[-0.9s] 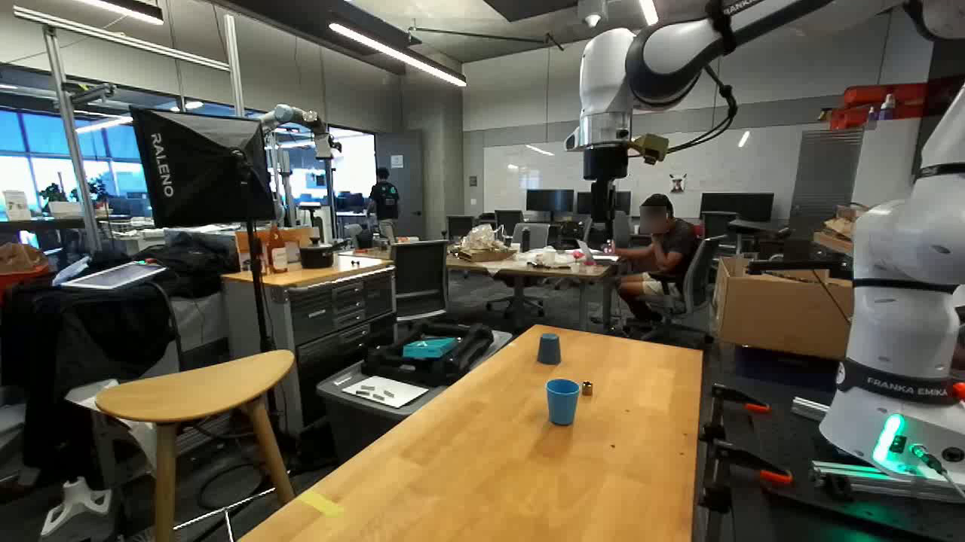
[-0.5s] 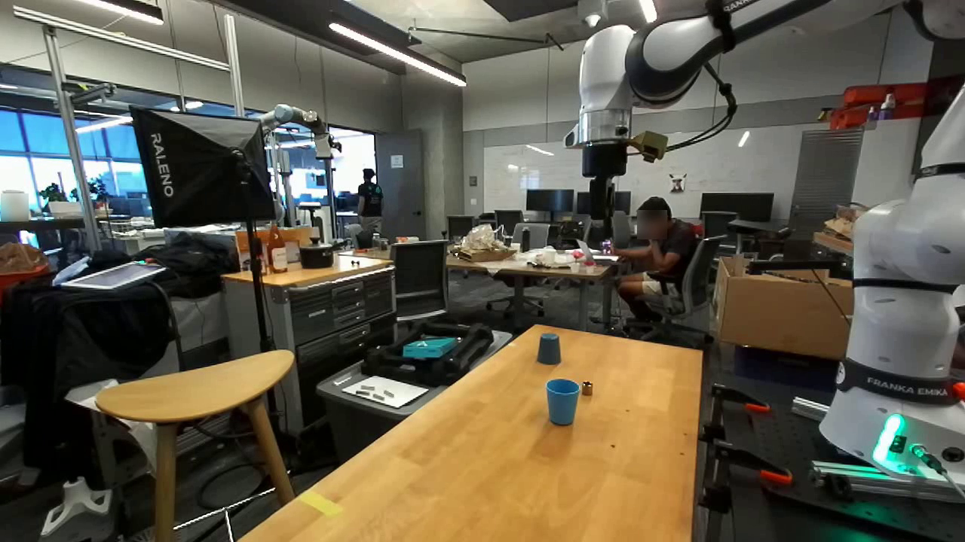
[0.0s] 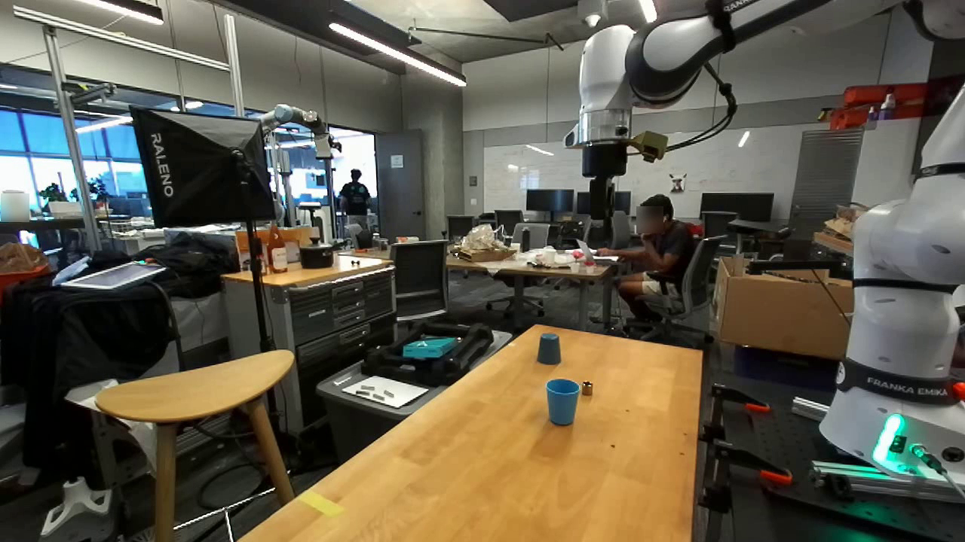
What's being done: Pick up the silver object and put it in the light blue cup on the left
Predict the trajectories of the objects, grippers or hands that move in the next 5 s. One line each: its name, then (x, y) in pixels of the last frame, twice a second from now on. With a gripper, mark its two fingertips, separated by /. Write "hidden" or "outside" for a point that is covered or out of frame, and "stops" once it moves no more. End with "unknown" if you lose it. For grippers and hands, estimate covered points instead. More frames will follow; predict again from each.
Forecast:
gripper: (604, 237)/(599, 241) (604, 237)/(599, 241) (604, 237)/(599, 241) (604, 237)/(599, 242) (587, 271)/(569, 279) (607, 318)/(581, 328) (615, 335)/(588, 345) (623, 347)/(594, 356) (620, 365)/(590, 374) (605, 373)/(575, 380) (604, 387)/(578, 393)

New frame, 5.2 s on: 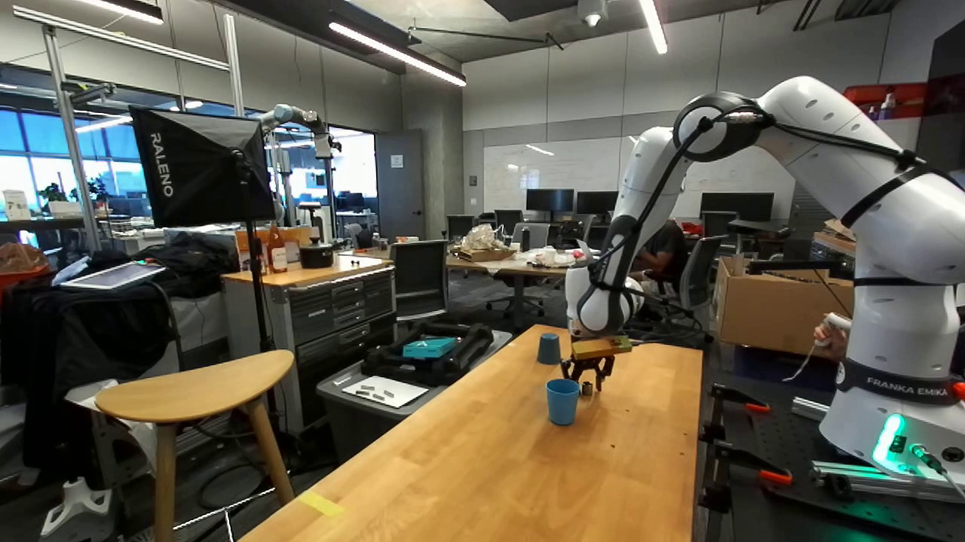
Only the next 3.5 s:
small silver metal object: (587, 388) (587, 388) (574, 373) (566, 370) (564, 378) hidden hidden hidden
gripper: (598, 389)/(579, 393) (592, 389)/(581, 391) (582, 379)/(571, 380) (570, 371)/(559, 372) (569, 380)/(558, 381) (574, 390)/(555, 393) (566, 379)/(556, 381) (577, 336)/(557, 346)

